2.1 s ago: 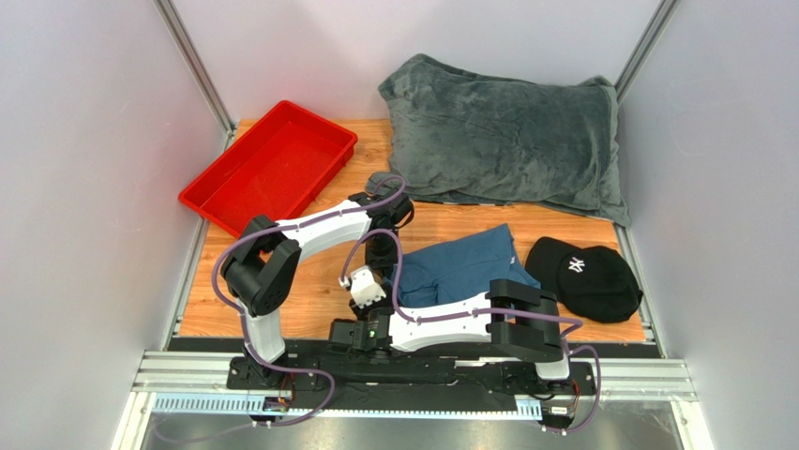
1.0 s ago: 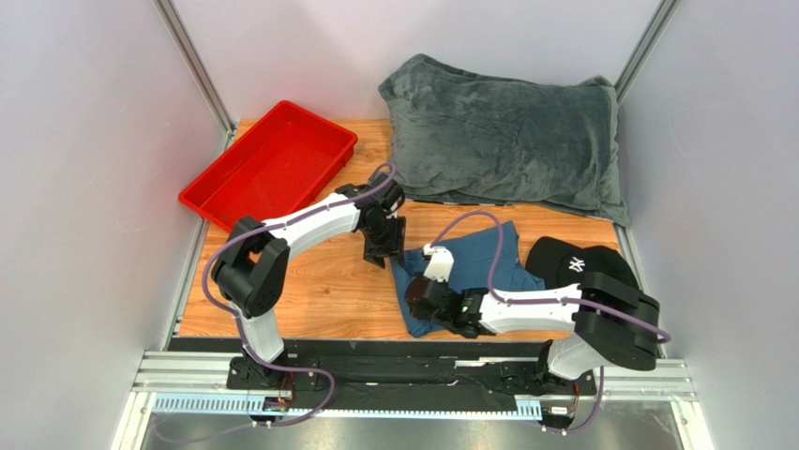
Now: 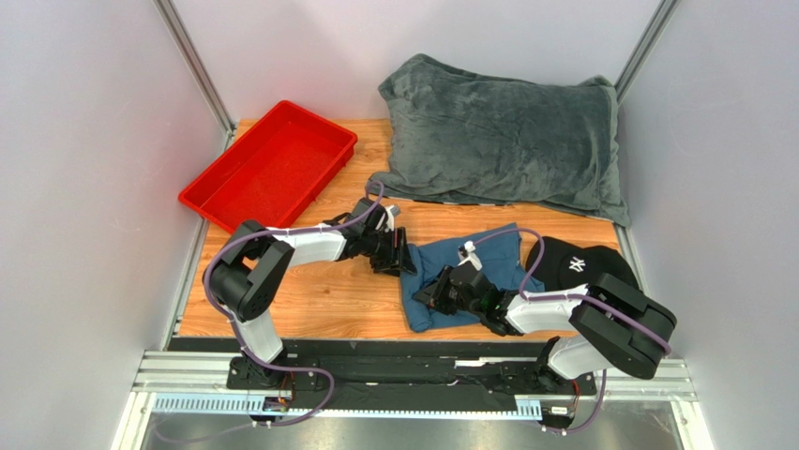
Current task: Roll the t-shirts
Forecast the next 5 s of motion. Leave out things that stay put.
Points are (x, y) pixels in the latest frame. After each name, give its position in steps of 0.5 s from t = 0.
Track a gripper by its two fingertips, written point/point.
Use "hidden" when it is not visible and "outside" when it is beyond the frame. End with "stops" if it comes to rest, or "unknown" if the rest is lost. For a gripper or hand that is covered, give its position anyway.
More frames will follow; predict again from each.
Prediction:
robot's left gripper: (403, 274)/(416, 272) (400, 275)/(400, 275) (392, 276)/(392, 276) (391, 277)/(391, 277) (390, 277)/(390, 277) (390, 278)/(390, 278) (391, 278)/(393, 278) (386, 260)/(400, 258) (391, 273)/(406, 270) (404, 269)/(416, 266) (408, 270)/(411, 269)
robot's right gripper: (414, 296)/(416, 297) (417, 302)/(428, 305) (426, 321)/(429, 321) (397, 307)/(414, 302) (374, 311)/(394, 300) (388, 311)/(403, 299) (400, 309)/(408, 305) (411, 303)/(420, 302) (410, 298)/(416, 300) (411, 298)/(416, 302) (414, 303)/(426, 310)

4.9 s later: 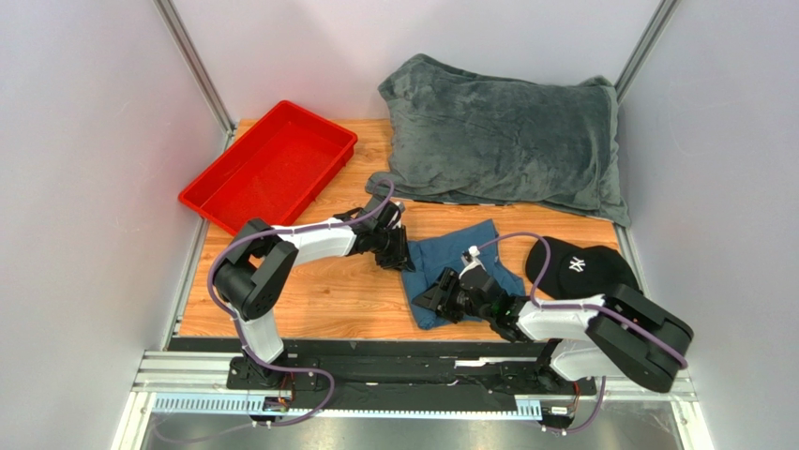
robot's left gripper: (409, 269)/(412, 269) (407, 271)/(410, 270) (405, 273)/(408, 273) (402, 275)/(406, 275) (397, 279)/(401, 279) (396, 281)/(399, 281) (396, 281)/(399, 281) (395, 282)/(404, 281) (387, 265)/(403, 262) (395, 274)/(414, 269) (405, 273)/(420, 268)
robot's right gripper: (412, 301)/(424, 308) (421, 314)/(431, 319) (427, 323)/(441, 327) (417, 301)/(437, 297) (393, 307)/(413, 296) (394, 316)/(409, 302) (402, 312)/(415, 302) (412, 313)/(427, 307) (415, 306)/(428, 306) (415, 300)/(424, 304) (415, 300)/(421, 305)

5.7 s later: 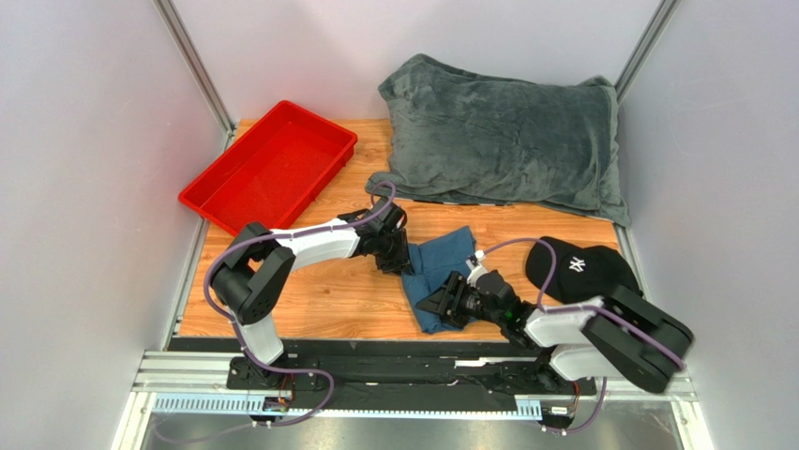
robot's left gripper: (406, 274)/(412, 272) (407, 274)/(412, 273) (406, 275)/(412, 273) (397, 279)/(403, 278) (394, 281)/(399, 280) (393, 281)/(399, 280) (393, 282)/(404, 280) (382, 259)/(399, 255) (399, 271)/(415, 265) (418, 272)/(431, 267) (409, 277)/(412, 276)
robot's right gripper: (416, 305)/(427, 313) (429, 313)/(438, 318) (433, 315)/(452, 319) (411, 317)/(436, 307) (396, 322)/(414, 307) (402, 318)/(417, 305) (414, 318)/(428, 310) (422, 310)/(437, 309) (423, 304)/(433, 308) (426, 304)/(434, 309) (432, 306)/(450, 309)

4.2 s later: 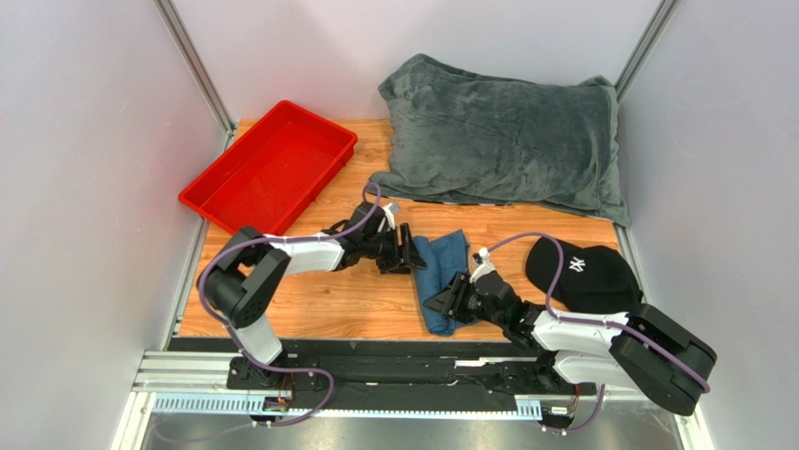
blue t-shirt: (444, 283) (441, 284) (434, 290) (428, 295) (429, 294) (434, 289) (433, 280) (433, 280) (428, 283) (424, 286) (422, 288)
robot's left gripper: (411, 271)/(426, 266) (421, 271)/(425, 270) (401, 283)/(404, 282) (396, 287)/(399, 286) (397, 287)/(400, 286) (392, 283)/(411, 279) (395, 273)/(414, 268) (409, 275)/(424, 271) (407, 279)/(418, 276) (400, 285)/(410, 283) (399, 285)/(409, 284)
robot's right gripper: (424, 304)/(433, 308) (426, 304)/(439, 310) (430, 306)/(452, 303) (397, 327)/(419, 312) (410, 326)/(423, 316) (428, 321)/(441, 314) (426, 306)/(437, 305) (424, 303)/(433, 304) (420, 313)/(445, 307) (399, 326)/(420, 309) (411, 318)/(426, 306)

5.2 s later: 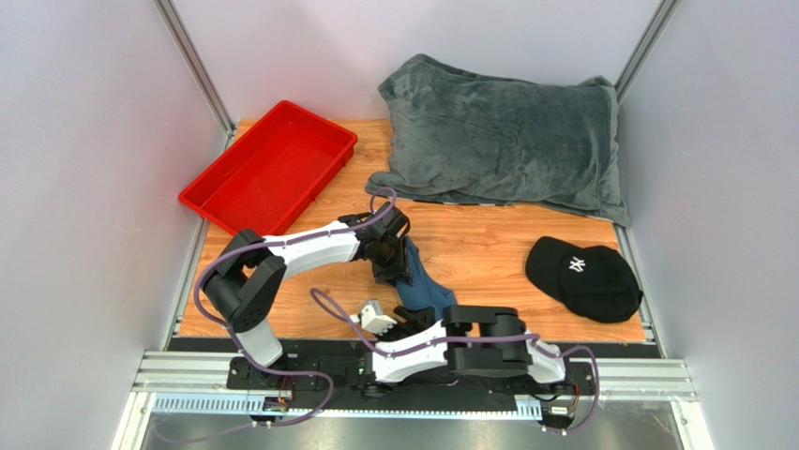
blue t-shirt: (422, 288) (417, 284) (411, 278) (411, 274) (412, 270) stops
robot's left gripper: (399, 285)/(410, 283) (388, 275)/(408, 271) (386, 281)/(404, 276) (395, 276)/(412, 271) (402, 273)/(418, 268) (404, 269)/(421, 267) stops
robot's right gripper: (418, 317)/(431, 306) (418, 312)/(433, 306) (408, 307)/(421, 304) (405, 303)/(416, 302) (402, 299)/(411, 300) (400, 298)/(409, 299) (412, 300)/(436, 301) (411, 298)/(437, 303) (417, 294)/(441, 302) (418, 290)/(441, 299) (416, 287)/(424, 291)

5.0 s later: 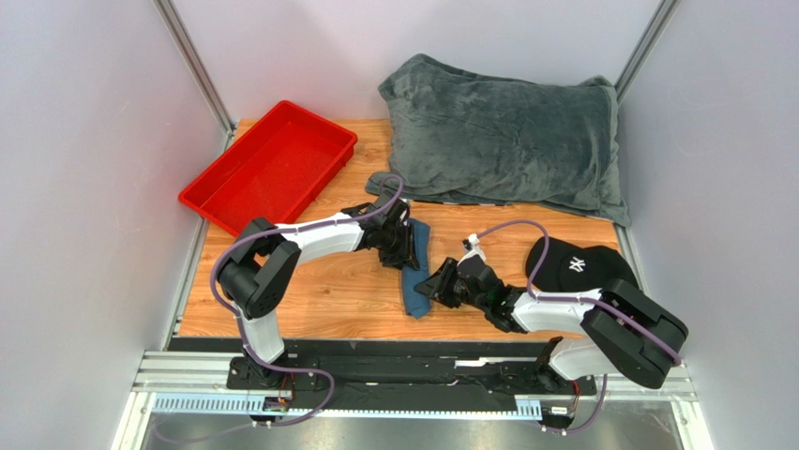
blue t-shirt: (416, 269) (416, 269) (416, 266) (409, 254) (374, 209) (326, 160) (290, 156) (269, 175) (258, 190) (247, 207) (244, 214)
robot's left gripper: (407, 268)/(417, 267) (403, 269)/(419, 268) (413, 266)/(415, 266) (405, 258)/(408, 257) (372, 223)/(377, 222) (316, 149)/(320, 146) (286, 163)/(289, 160) (264, 184)/(267, 180) (257, 199)/(261, 195) (239, 216)/(243, 211) (232, 223)/(236, 218)
robot's right gripper: (417, 287)/(422, 290) (418, 289)/(420, 290) (417, 288)/(419, 289) (425, 284)/(446, 290) (439, 286)/(461, 290) (444, 290)/(467, 293) stops

